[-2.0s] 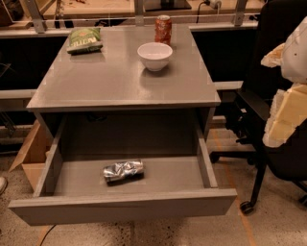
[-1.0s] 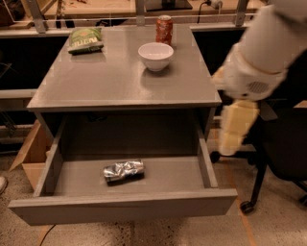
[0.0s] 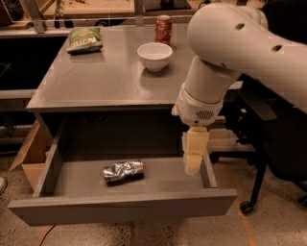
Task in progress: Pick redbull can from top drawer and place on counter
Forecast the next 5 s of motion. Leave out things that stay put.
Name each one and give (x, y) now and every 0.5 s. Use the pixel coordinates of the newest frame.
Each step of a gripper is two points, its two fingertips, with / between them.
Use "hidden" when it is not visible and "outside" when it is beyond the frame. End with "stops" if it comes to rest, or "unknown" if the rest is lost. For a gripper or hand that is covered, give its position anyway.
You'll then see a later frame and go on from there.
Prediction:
silver Red Bull can: (123, 171) (123, 171) (123, 171) (123, 171) (123, 171) (123, 171) (123, 171) (124, 171) (124, 169) (126, 165) (131, 153)
robot gripper with yellow fingers: (191, 173)/(173, 113) (174, 184)/(158, 129) (160, 187)/(148, 134) (144, 185)/(135, 133) (128, 183)/(122, 132) (121, 185)/(119, 135) (119, 189)/(118, 139) (118, 189)/(117, 145) (118, 184)/(117, 154) (119, 176)/(118, 156) (125, 165)/(121, 145)

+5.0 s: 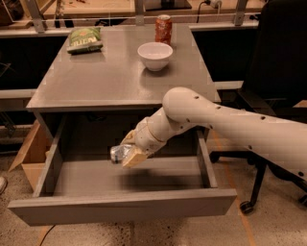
silver Red Bull can: (131, 153) (132, 148) (132, 135) (129, 119) (125, 104) (117, 89) (110, 78) stops
robot gripper with yellow fingers: (125, 165)/(121, 145) (125, 161)/(121, 140) (125, 148)/(120, 126) (122, 132)/(118, 110) (118, 117)/(114, 95) (111, 102)/(106, 81) (104, 90)/(100, 69) (103, 88)/(102, 68) (102, 89)/(102, 69) (102, 91)/(102, 69) (103, 93)/(103, 67)

